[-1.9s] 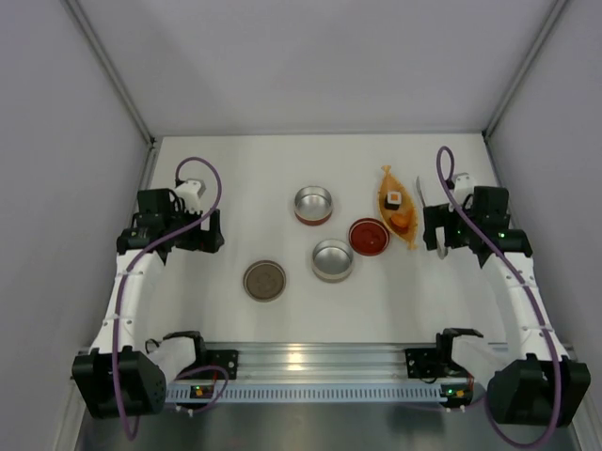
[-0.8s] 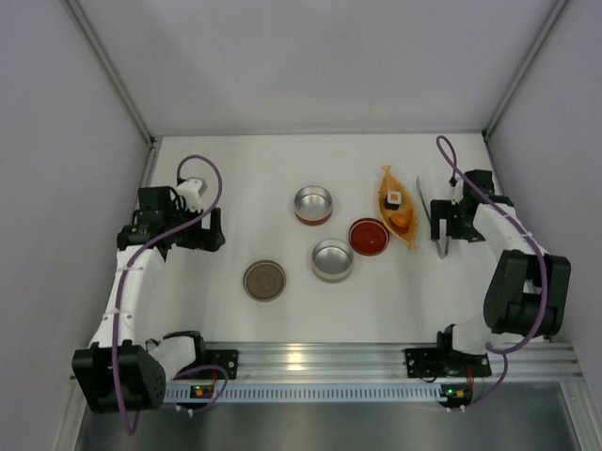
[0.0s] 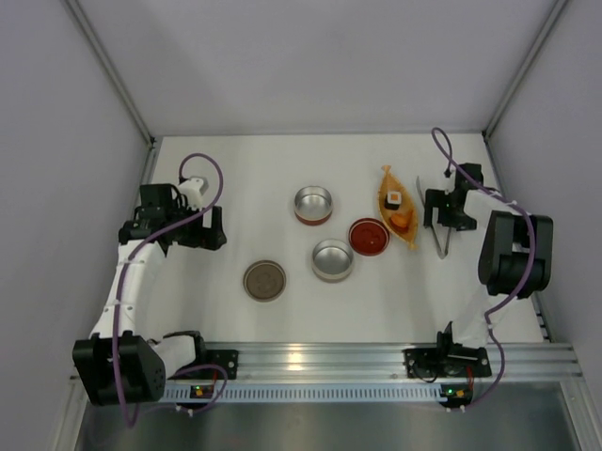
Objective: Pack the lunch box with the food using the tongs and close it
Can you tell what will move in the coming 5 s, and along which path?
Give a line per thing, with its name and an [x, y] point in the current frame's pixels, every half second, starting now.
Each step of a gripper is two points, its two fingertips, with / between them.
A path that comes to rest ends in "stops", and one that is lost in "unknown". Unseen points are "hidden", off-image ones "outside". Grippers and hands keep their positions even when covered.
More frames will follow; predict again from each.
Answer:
metal tongs: [438, 215] [440, 215] [447, 210] [453, 201] [449, 203] [443, 206] [433, 208] [424, 210] [420, 209] stops
robot's right gripper: [427, 226]/[456, 229] [428, 223]/[453, 225] [439, 219]/[449, 219] [450, 205]/[457, 204] [443, 209]/[450, 207] [439, 212]/[448, 209] [431, 215]/[443, 213] [418, 216]/[433, 214] [414, 216]/[430, 214] [413, 211]/[427, 209] [412, 211]/[425, 209]

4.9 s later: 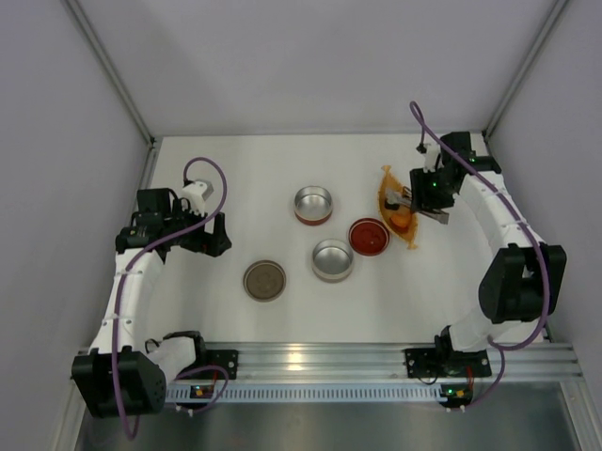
metal tongs: [417, 206] [418, 206] [413, 190] [381, 182] [356, 188] [348, 195] [348, 198] [348, 198] [344, 196] [379, 182] [410, 195]
sushi roll with orange centre: [393, 198] [394, 198] [386, 178] [349, 172] [322, 184] [315, 194] [316, 203] [317, 206] stops
robot's right gripper: [412, 211]/[426, 209] [414, 211]/[423, 210] [417, 194]/[427, 192] [372, 182]/[380, 178] [350, 197]/[356, 192] [346, 201]/[352, 196] [348, 206]/[354, 201] [348, 207]/[354, 202] [344, 206]/[354, 197] [353, 192]/[362, 184] [415, 204]/[428, 199]

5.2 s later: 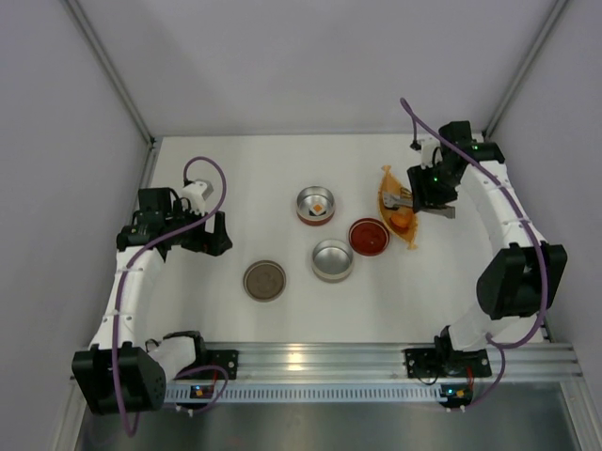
metal tongs: [420, 205] [418, 205] [417, 205] [417, 204] [399, 187] [365, 191] [344, 193] [342, 193] stops
sushi roll with red centre: [392, 202] [392, 202] [392, 202] [393, 200] [369, 178] [334, 186] [314, 192] stops
robot's right gripper: [415, 211]/[429, 207] [413, 211]/[428, 208] [412, 210]/[425, 208] [414, 209]/[423, 208] [396, 193]/[405, 189] [350, 195]/[357, 190] [343, 198]/[350, 193] [341, 202]/[348, 197] [340, 201]/[346, 196] [338, 202]/[346, 196] [337, 205]/[348, 196]

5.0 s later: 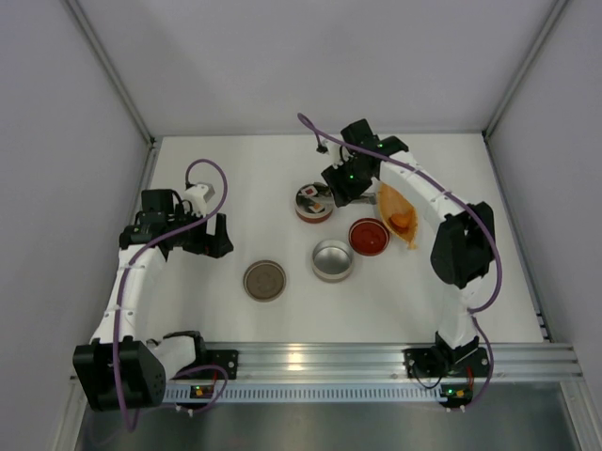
metal tongs: [340, 195] [350, 180] [433, 207] [439, 215] [436, 222] [433, 221] [437, 214] [432, 210] [428, 210] [427, 211] [428, 206]
robot's right gripper: [337, 205]/[348, 196] [349, 189]/[360, 179] [430, 214]/[443, 207] [436, 224]/[448, 215] [431, 230]/[446, 223] [429, 231]/[443, 225] [433, 223]/[446, 214] [430, 218]/[440, 206] [427, 221]/[436, 209] [427, 220]/[434, 210] [428, 211]/[434, 205]

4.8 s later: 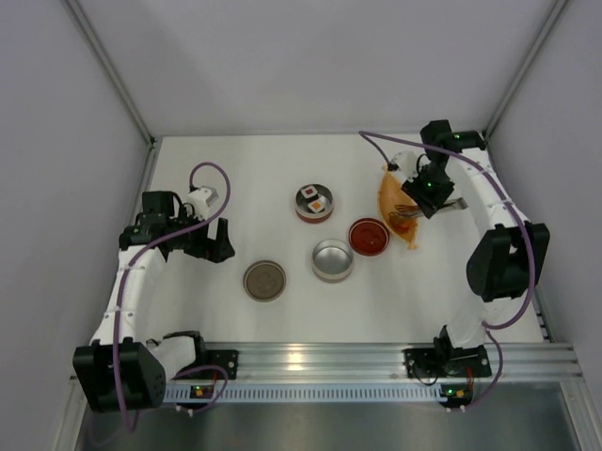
metal tongs: [428, 209] [429, 200] [399, 205] [378, 230] [364, 245] [366, 237] [375, 229] [398, 224] [421, 220] [429, 219] [430, 217]
bright orange food piece: [402, 214] [403, 205] [370, 207] [351, 234] [339, 251] [342, 258] [344, 263] stops
robot's right gripper: [428, 216]/[433, 209] [428, 207]/[433, 200] [395, 210]/[399, 202] [367, 246]/[370, 237] [366, 253]/[369, 244] [365, 256]/[370, 240] [386, 228]/[393, 216] [433, 223]/[441, 215] [429, 229]/[437, 222] [426, 228]/[435, 220] [430, 224]/[436, 219]

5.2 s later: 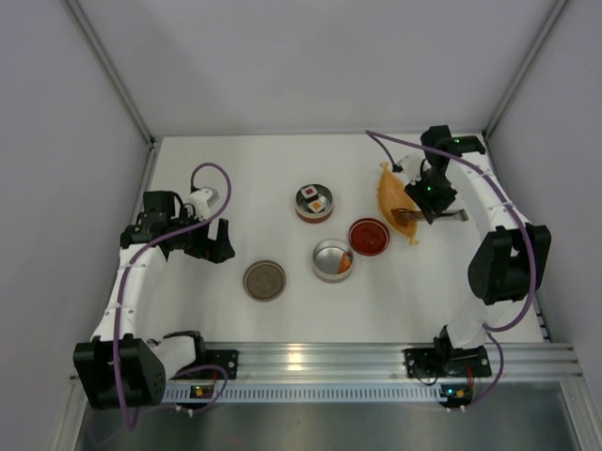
metal tongs: [430, 215] [429, 207] [427, 205] [423, 203] [399, 216] [380, 242] [383, 240] [445, 198] [455, 202] [454, 223] [454, 223]
orange-brown chicken piece: [400, 218] [403, 213] [399, 210] [389, 204] [355, 217] [334, 251] [326, 269] stops
robot's right gripper: [431, 222]/[436, 217] [430, 214]/[435, 210] [428, 210]/[432, 207] [426, 207]/[430, 203] [399, 221]/[402, 217] [380, 247]/[382, 242] [377, 252]/[381, 242] [445, 203]/[453, 199] [452, 208]/[461, 207] [446, 233]/[463, 229] [443, 229]/[471, 223]

